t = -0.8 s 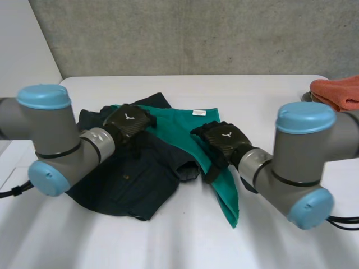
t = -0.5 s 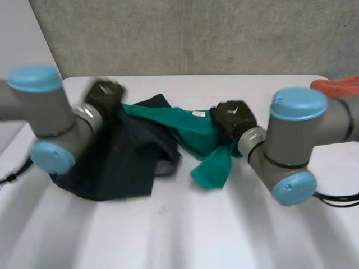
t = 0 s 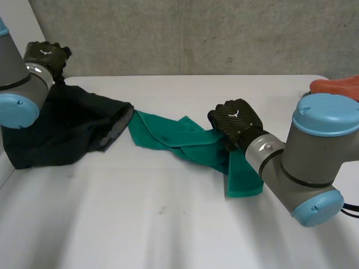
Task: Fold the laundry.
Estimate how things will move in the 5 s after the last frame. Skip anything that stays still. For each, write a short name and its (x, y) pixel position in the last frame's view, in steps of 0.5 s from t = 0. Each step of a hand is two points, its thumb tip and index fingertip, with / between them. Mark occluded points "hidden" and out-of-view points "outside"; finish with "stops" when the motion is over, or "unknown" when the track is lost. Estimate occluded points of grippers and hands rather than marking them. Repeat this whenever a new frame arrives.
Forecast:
green towel: (201, 147) (210, 160) (202, 102) (200, 86) (205, 132) (208, 152) (213, 151) (216, 150) (226, 152) (228, 131) (174, 27)
left robot hand: (61, 82)/(68, 58) (146, 140)/(169, 99) (129, 74)/(144, 53) (124, 67)/(135, 51) (135, 148)/(150, 116) (142, 176)/(157, 148) (139, 178)/(157, 145) (148, 189)/(168, 151) (137, 169)/(155, 140) (111, 133)/(127, 117) outside
right robot hand: (229, 149)/(213, 123) (238, 147)/(212, 113) (263, 88)/(245, 55) (277, 80)/(266, 47) (275, 147)/(267, 114) (275, 170)/(268, 146) (292, 154)/(280, 136) (303, 146)/(288, 128) (317, 150)/(295, 131) (335, 156)/(303, 133) outside

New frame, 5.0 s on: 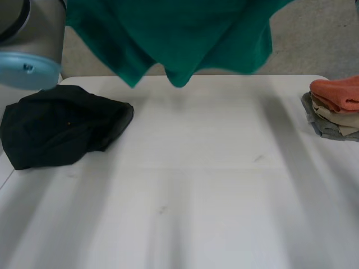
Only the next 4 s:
green towel: (174, 27) (188, 101) (192, 131) (191, 130) (189, 132) (195, 154) (202, 164) (200, 95) (196, 16)
left robot hand: outside (114, 157)/(127, 126) (99, 158)/(116, 125) (92, 150)/(109, 122) (95, 151)/(109, 127) (82, 180)/(100, 157) (81, 172)/(98, 152) (91, 83)/(100, 69) (76, 25)/(84, 16)
right robot hand: outside (282, 164)/(270, 149) (280, 166)/(267, 150) (280, 166)/(266, 150) (281, 164)/(267, 148) (311, 189)/(289, 171) (324, 177)/(301, 160) (317, 82)/(306, 67) (343, 22)/(334, 8)

